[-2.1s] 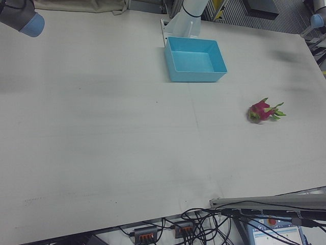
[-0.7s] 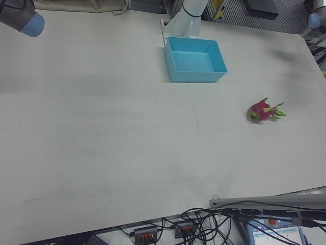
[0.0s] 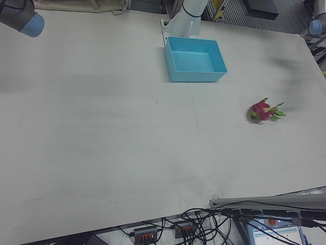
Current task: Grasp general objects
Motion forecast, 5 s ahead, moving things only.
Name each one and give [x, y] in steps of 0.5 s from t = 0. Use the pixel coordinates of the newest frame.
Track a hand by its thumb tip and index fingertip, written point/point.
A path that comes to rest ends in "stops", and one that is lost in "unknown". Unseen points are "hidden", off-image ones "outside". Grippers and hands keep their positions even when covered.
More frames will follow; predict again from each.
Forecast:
five-fingered robot hand: outside outside [290, 71]/[308, 100] [283, 76]/[302, 100] [276, 80]/[295, 101] [270, 84]/[288, 102] [265, 87]/[282, 107] [262, 89]/[279, 113] [261, 90]/[277, 115] [259, 92]/[274, 117] [257, 93]/[270, 119]

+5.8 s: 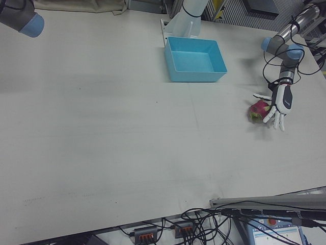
pink dragon fruit: [263, 110] [263, 109] [262, 109] [262, 109] [262, 109] [263, 108] [264, 108] [264, 106] [259, 96] [255, 86] [250, 76]
five-fingered robot hand: [254, 95]/[264, 121] [253, 95]/[263, 120] [253, 95]/[261, 119] [253, 94]/[260, 119] [253, 95]/[260, 118] [253, 98]/[261, 117] [254, 101]/[263, 116] [253, 101]/[263, 113] [250, 90]/[258, 103] [246, 79]/[253, 94] [241, 67]/[247, 84]

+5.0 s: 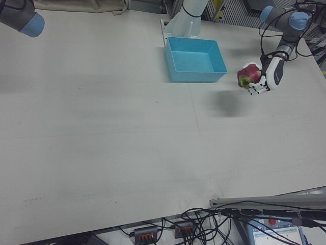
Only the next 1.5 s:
pink dragon fruit: [251, 77] [236, 65] [221, 53] [208, 43]
five-fingered robot hand: [242, 68]/[249, 85] [230, 55]/[231, 71] [218, 42]/[212, 57] [207, 30]/[196, 45]

